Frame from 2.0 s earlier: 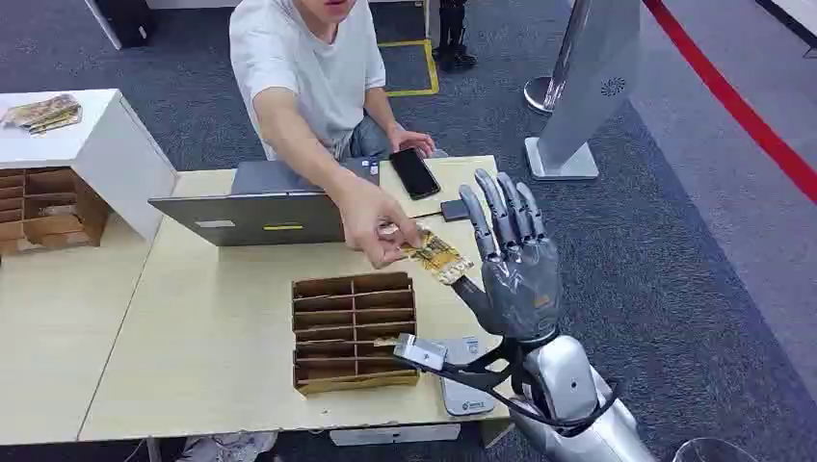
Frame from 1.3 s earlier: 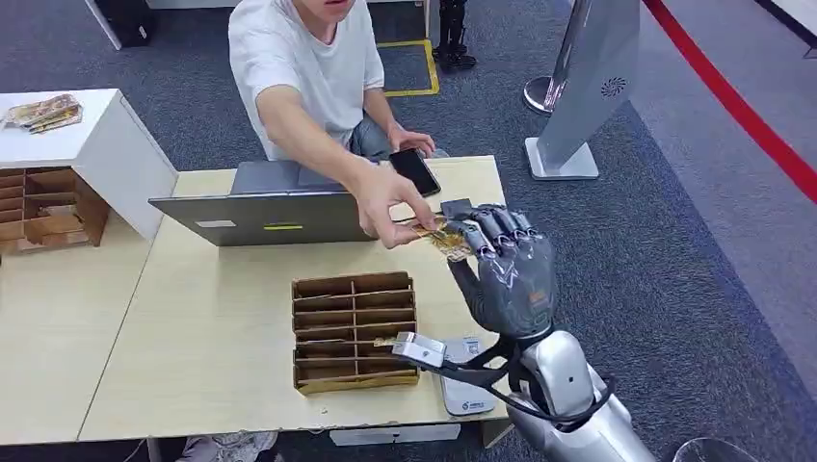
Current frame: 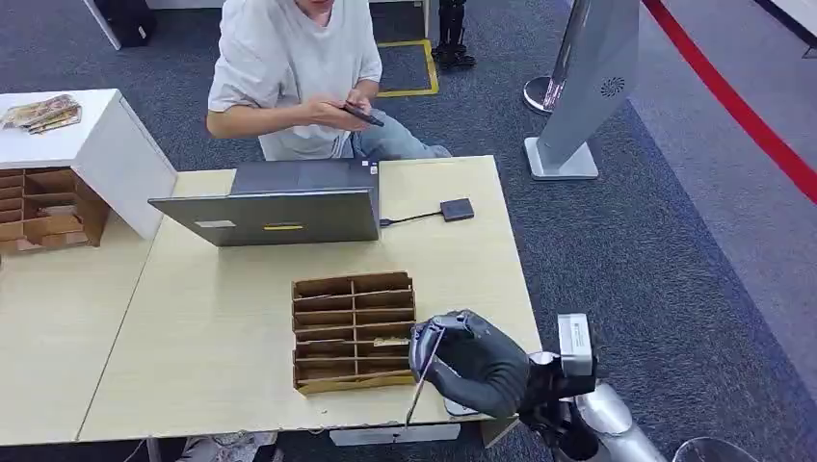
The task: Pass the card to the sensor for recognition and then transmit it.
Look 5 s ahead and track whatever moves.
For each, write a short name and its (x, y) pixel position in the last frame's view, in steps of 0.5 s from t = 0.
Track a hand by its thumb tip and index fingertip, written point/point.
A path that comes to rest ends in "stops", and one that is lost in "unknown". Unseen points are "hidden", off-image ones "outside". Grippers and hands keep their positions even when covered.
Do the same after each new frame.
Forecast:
yellow printed card: (424, 379) (433, 379) (441, 367) (451, 357) (466, 350) (481, 342) (471, 344) (450, 350) (449, 352) (455, 349) (460, 347)
black smartphone: (363, 115) (229, 144) (208, 168) (195, 185) (193, 191) (192, 198) stops
robot hand: (420, 365)/(419, 336) (434, 370)/(428, 338) (448, 362)/(444, 331) (463, 355)/(459, 325) (479, 350)/(473, 320) (494, 344)/(487, 316) (485, 346)/(477, 318) (464, 353)/(455, 323) (462, 355)/(454, 325) (465, 353)/(457, 322) (468, 349)/(460, 320)
human hand on the left: (354, 111)/(370, 124) (212, 135)/(250, 143) (194, 154)/(205, 170) (188, 167)/(177, 186) (202, 169)/(176, 186) (215, 171)/(175, 186) (223, 173)/(184, 185) (224, 174)/(193, 185) (216, 174)/(182, 193) (210, 169)/(184, 191) (212, 163)/(191, 185)
human hand on the right: (352, 105)/(361, 120) (340, 120)/(343, 143) (386, 142)/(400, 153) (410, 153)/(431, 156) (401, 145)/(423, 149) (393, 138)/(414, 142) stops

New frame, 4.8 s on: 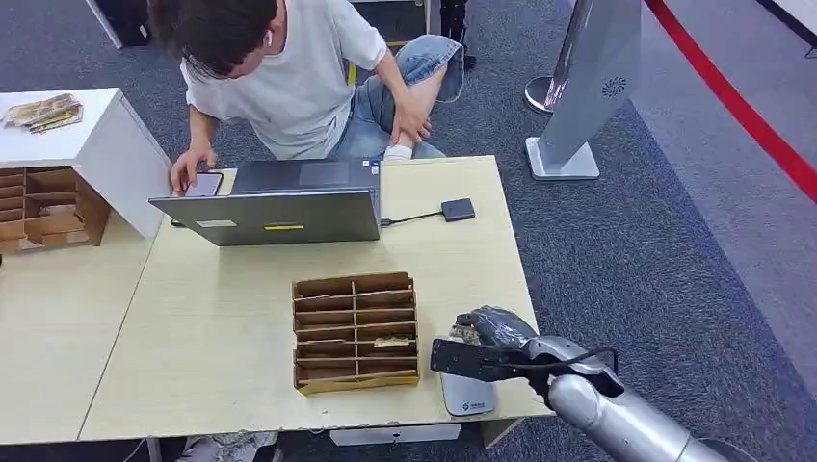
yellow printed card: (460, 347) (461, 346) (457, 348) (455, 349) (454, 350) (463, 340) (489, 311) (514, 283) (506, 247) (489, 210) (462, 195)
robot hand: (468, 350)/(460, 320) (468, 348)/(461, 319) (465, 349)/(458, 321) (462, 350)/(456, 323) (461, 352)/(453, 324) (469, 342)/(463, 316) (494, 315)/(492, 291) (518, 289)/(520, 267) (511, 253)/(513, 233) (495, 215)/(498, 198) (469, 202)/(469, 184)
human hand on the left: (212, 165)/(193, 184) (212, 161)/(188, 186) (206, 161)/(189, 185) (211, 165)/(190, 184) (222, 171)/(191, 186) (223, 175)/(190, 188) (210, 176)/(186, 192) (197, 176)/(182, 196) stops
human hand on the right: (393, 140)/(416, 142) (393, 140)/(416, 142) (394, 140)/(417, 142) (394, 140)/(417, 142) (394, 140)/(417, 142) (392, 135)/(415, 139) (387, 120)/(408, 133) (381, 106)/(401, 126) (408, 139)/(416, 167) (442, 184)/(436, 220) (449, 195)/(438, 229)

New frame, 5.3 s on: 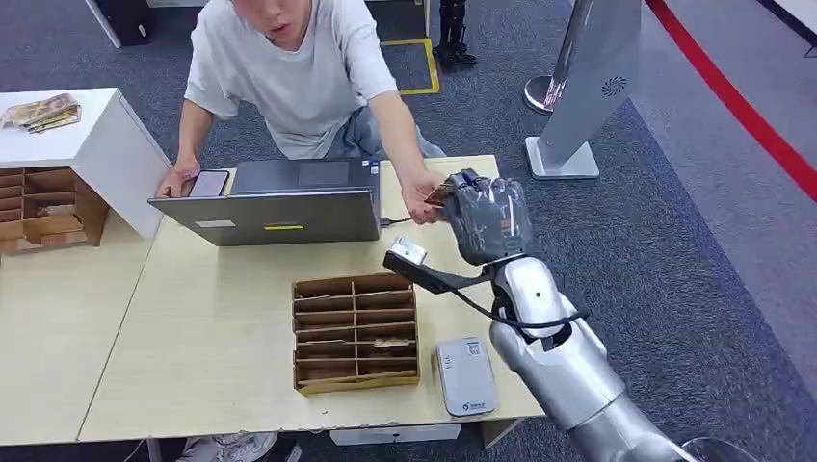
yellow printed card: (442, 194) (421, 188) (350, 123) (318, 120) (311, 97) (303, 74) (297, 56) (297, 55) (300, 54) (306, 84) (314, 131)
robot hand: (449, 204)/(447, 184) (424, 241)/(433, 157) (425, 286)/(446, 188) (493, 361)/(461, 271) (466, 384)/(458, 281) (439, 407)/(454, 292) (416, 422)/(450, 304) (408, 411)/(430, 314) (397, 406)/(400, 318) (387, 401)/(380, 317) (378, 394)/(368, 313)
human hand on the right: (442, 189)/(431, 217) (426, 182)/(406, 195) (352, 116)/(332, 121) (314, 112)/(309, 129) (308, 90)/(301, 105) (302, 67)/(293, 82) (297, 48)/(287, 62) (297, 46)/(287, 58) (300, 45)/(289, 59) (303, 76)/(294, 89) (305, 125)/(301, 137)

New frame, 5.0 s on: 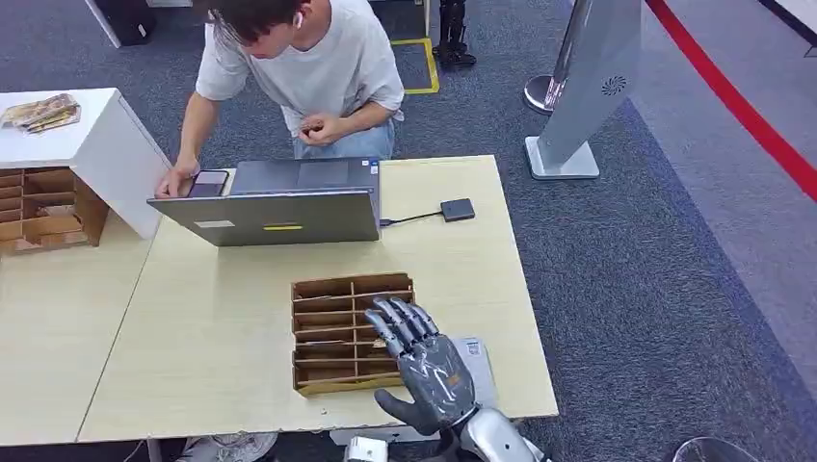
yellow printed card: (314, 131) (320, 133) (324, 133) (327, 132) (330, 132) (331, 127) (332, 118) (333, 110) (323, 108) (305, 114) (288, 121)
robot hand: (378, 394)/(368, 313) (377, 395)/(366, 314) (380, 398)/(368, 317) (382, 395)/(372, 314) (384, 392)/(374, 313) (384, 390)/(375, 311) (383, 387)/(375, 309) (382, 384)/(374, 307) (383, 381)/(375, 308) (385, 379)/(376, 312) (386, 374)/(378, 321)
human hand on the right: (305, 125)/(301, 137) (313, 126)/(310, 139) (316, 126)/(312, 139) (319, 127)/(314, 139) (322, 127)/(317, 138) (323, 121)/(319, 133) (324, 113)/(320, 125) (325, 105)/(321, 118) (314, 102)/(310, 115) (298, 106)/(293, 119) (285, 113)/(277, 125)

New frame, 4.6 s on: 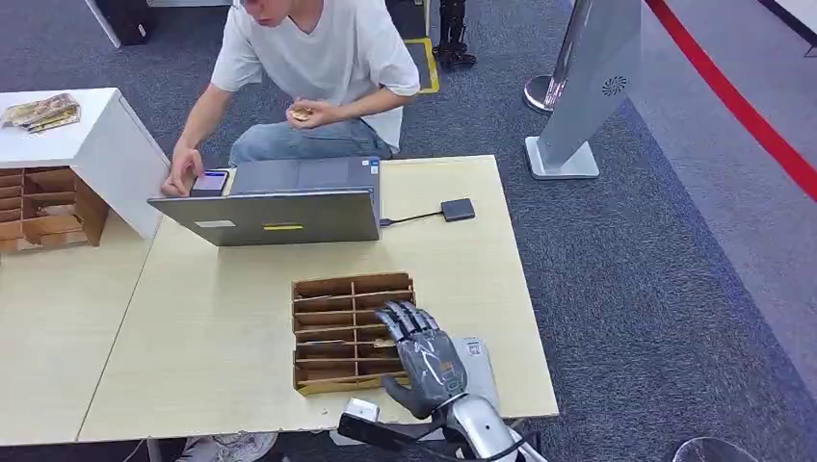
yellow printed card: (301, 115) (285, 122) (272, 128) (271, 130) (271, 131) (271, 131) (272, 131) (287, 124) (354, 134) (422, 176) (420, 199)
yellow printed card: (392, 343) (392, 343) (392, 343) (392, 343) hidden hidden hidden (402, 313) (421, 293) (426, 259) (417, 234)
robot hand: (386, 379)/(377, 313) (386, 373)/(378, 323) (385, 367)/(379, 332) (385, 364)/(379, 336) (388, 358)/(382, 344) (383, 352)/(379, 339) (378, 340)/(375, 327) (390, 327)/(388, 312) (410, 311)/(409, 296) (413, 281)/(411, 262) (405, 255)/(400, 227)
human hand on the right: (295, 107)/(290, 120) (282, 115)/(274, 126) (272, 121)/(261, 130) (271, 122)/(260, 132) (271, 123)/(260, 134) (271, 123)/(261, 133) (272, 124)/(262, 134) (285, 116)/(275, 128) (361, 129)/(348, 147) (448, 174)/(430, 196) (447, 190)/(428, 215)

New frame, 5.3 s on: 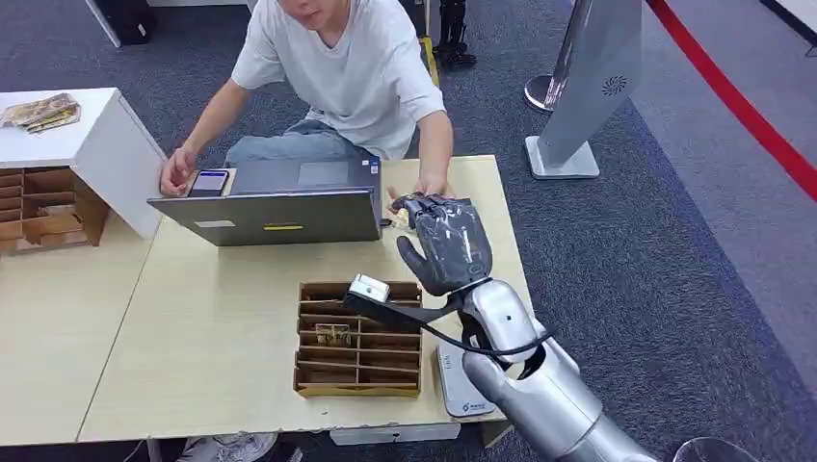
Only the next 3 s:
yellow printed card: (419, 213) (337, 117) (291, 128) stops
yellow printed card: (412, 218) (337, 115) (290, 126) stops
robot hand: (401, 240)/(393, 205) (400, 258)/(394, 174) (370, 281)/(407, 177) (429, 327)/(449, 200) (503, 380)/(475, 282) (513, 398)/(470, 292) (513, 398)/(468, 292)
human hand on the right: (447, 200)/(428, 226) (342, 110)/(322, 119) (299, 130)/(277, 137) stops

